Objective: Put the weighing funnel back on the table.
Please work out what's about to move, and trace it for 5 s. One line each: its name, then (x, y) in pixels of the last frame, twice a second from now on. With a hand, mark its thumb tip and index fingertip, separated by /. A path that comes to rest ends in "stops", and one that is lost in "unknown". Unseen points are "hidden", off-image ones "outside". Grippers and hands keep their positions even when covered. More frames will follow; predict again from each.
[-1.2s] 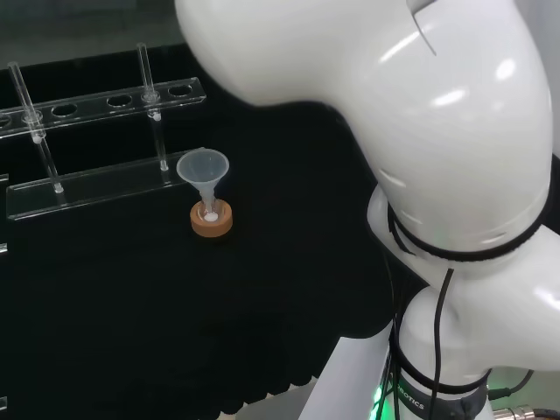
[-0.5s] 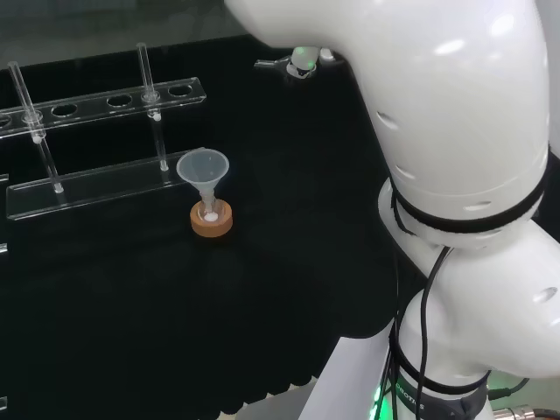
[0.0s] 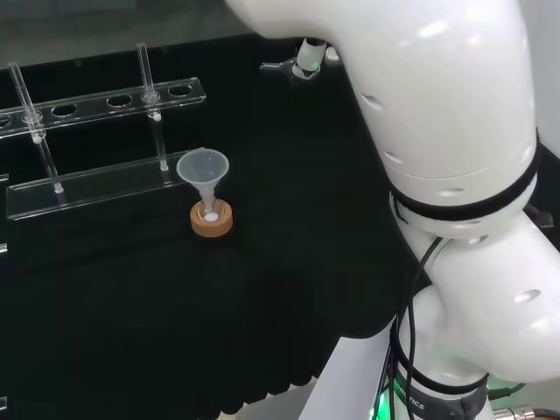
clear glass weighing funnel: (293, 67) (291, 91) (286, 113) (282, 129) (281, 140) (278, 144) (276, 148) (273, 150) (271, 151) (272, 151) hidden
white robot hand: (304, 73)/(332, 58) (303, 97)/(329, 81) (299, 118)/(325, 102) (294, 134)/(320, 118) (293, 144)/(319, 128) (291, 148)/(317, 132) (288, 152)/(314, 136) (285, 154)/(311, 137) (283, 155)/(309, 137) stops

